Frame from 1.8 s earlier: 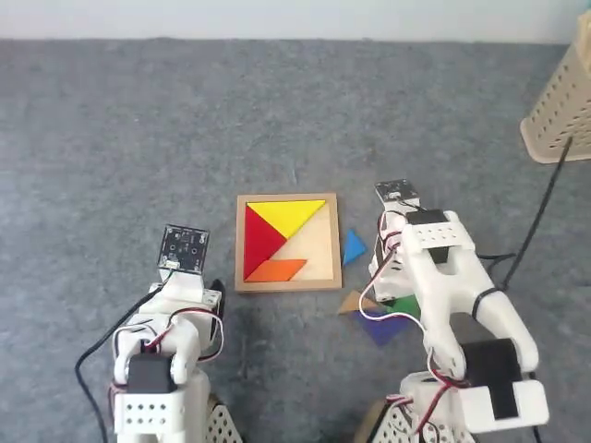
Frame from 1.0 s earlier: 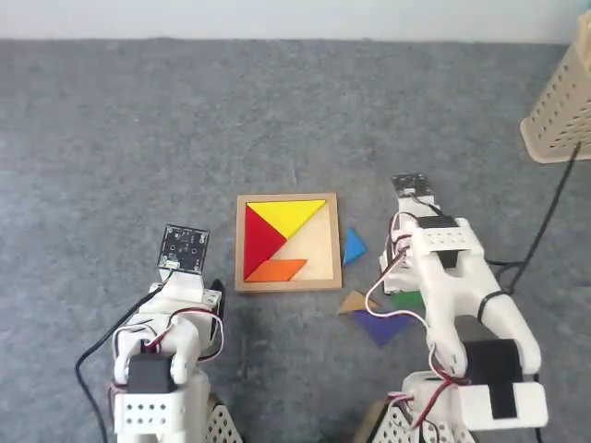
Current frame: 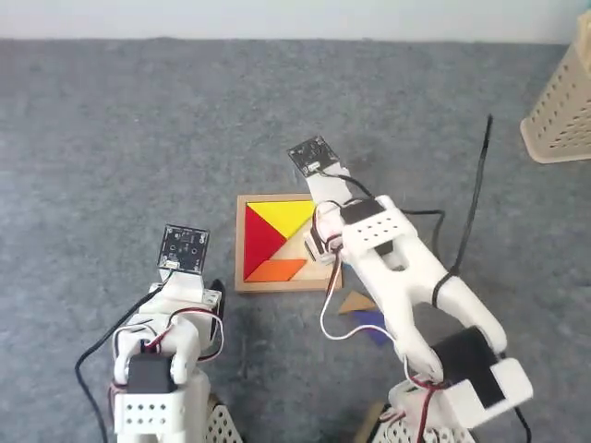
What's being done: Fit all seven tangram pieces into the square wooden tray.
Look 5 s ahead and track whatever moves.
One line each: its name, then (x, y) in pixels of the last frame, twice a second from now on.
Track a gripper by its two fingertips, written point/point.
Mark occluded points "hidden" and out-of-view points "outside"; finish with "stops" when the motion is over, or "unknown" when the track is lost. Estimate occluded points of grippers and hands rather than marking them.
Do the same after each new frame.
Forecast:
medium purple triangle: (380, 326) (380, 326) (380, 326) (380, 326) (380, 326) (380, 326) (380, 326) (380, 326) (380, 326) (378, 331) (366, 350)
right gripper: (330, 258)/(357, 246) (354, 247)/(383, 238) (379, 237)/(409, 231) (386, 237)/(416, 232) (380, 244)/(412, 238) (372, 254)/(403, 247) (352, 279)/(378, 265) (340, 299)/(363, 280) (346, 309)/(364, 286) (348, 318)/(359, 291) (348, 320)/(357, 293)

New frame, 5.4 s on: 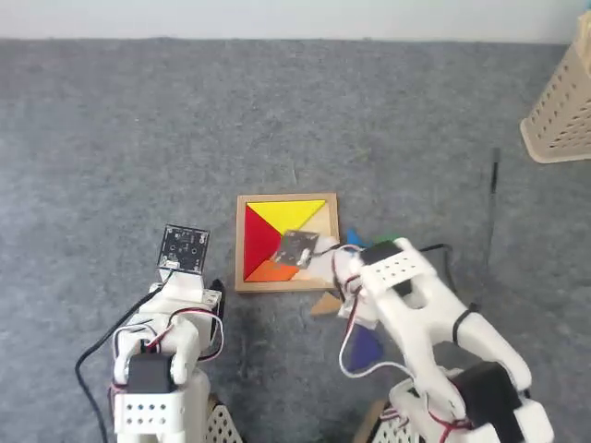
small tan triangle: (328, 305) (318, 305) (304, 305) (306, 305) hidden hidden hidden hidden hidden hidden (333, 302)
right gripper: (352, 316)/(361, 290) (344, 311)/(356, 288) (326, 302)/(343, 283) (326, 296)/(344, 278) (301, 315)/(318, 296) (297, 322)/(312, 301) (297, 321)/(313, 299) (298, 320)/(314, 298) (298, 319)/(314, 297) (302, 316)/(318, 295) (327, 302)/(344, 281)

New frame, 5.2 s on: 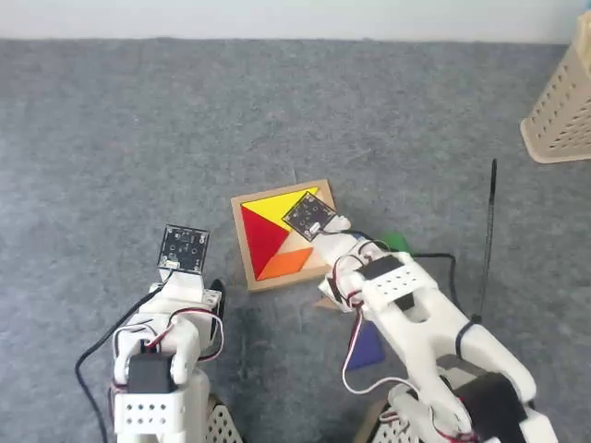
right gripper: (337, 296)/(354, 276) (333, 309)/(344, 285) (332, 313)/(341, 288) (331, 316)/(339, 290) (331, 315)/(337, 293) (330, 310)/(335, 292) (325, 297)/(331, 280) (307, 265)/(311, 248) (300, 252)/(301, 234) (299, 250)/(299, 232) (300, 252)/(300, 229)

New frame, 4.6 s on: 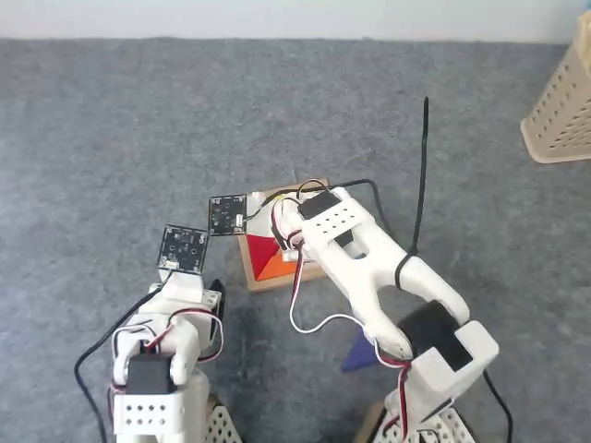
square wooden tray: (291, 235) (291, 235) (291, 235) (291, 235) (291, 236) (295, 239) (311, 263) stops
large yellow triangle: (283, 208) (283, 208) (283, 208) (283, 208) (282, 208) (287, 210) (303, 233) stops
large red triangle: (261, 239) (261, 239) (261, 239) (261, 239) (261, 240) (265, 240) (280, 266) stops
orange parallelogram: (284, 264) (284, 264) (284, 264) (284, 264) (284, 265) (287, 268) (303, 293) stops
small tan triangle: hidden hidden (304, 242) (304, 242) (303, 242) (307, 246) (322, 269) (323, 269) (323, 269) hidden hidden
small blue triangle: (356, 248) (356, 248) (356, 248) (356, 248) (356, 248) (357, 249) (376, 270) hidden hidden hidden hidden
right gripper: (299, 250)/(299, 232) (300, 252)/(300, 228) (325, 222)/(340, 207) (330, 218)/(350, 207) (327, 224)/(346, 214) (331, 227)/(347, 219) (349, 250)/(364, 243) (341, 255)/(356, 246) (332, 260)/(347, 250) (317, 273)/(328, 263) (311, 274)/(322, 263)

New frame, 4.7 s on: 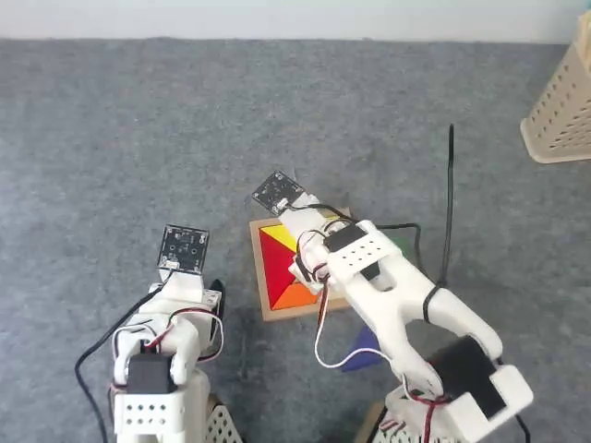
green square: (393, 251) hidden hidden (393, 251) (392, 247) (400, 243) (399, 241) hidden (330, 252) (324, 255) (327, 256)
right gripper: (310, 279)/(320, 269) (312, 271)/(323, 260) (330, 261)/(346, 249) (373, 246)/(399, 234) (374, 246)/(408, 233) (385, 242)/(415, 234) (384, 241)/(414, 233) (359, 257)/(387, 244) (323, 267)/(345, 247) (318, 269)/(338, 247) (319, 270)/(339, 248)

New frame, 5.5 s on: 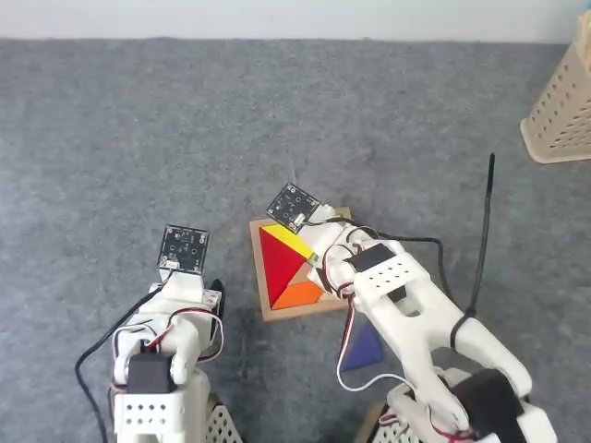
right gripper: (320, 273)/(341, 248) (329, 272)/(352, 251) (326, 274)/(348, 252) (334, 278)/(356, 258) (360, 290)/(384, 273) (375, 287)/(400, 273) (371, 289)/(396, 275) (371, 289)/(395, 276) (371, 289)/(392, 277) (369, 282)/(389, 271) (366, 281)/(385, 271)

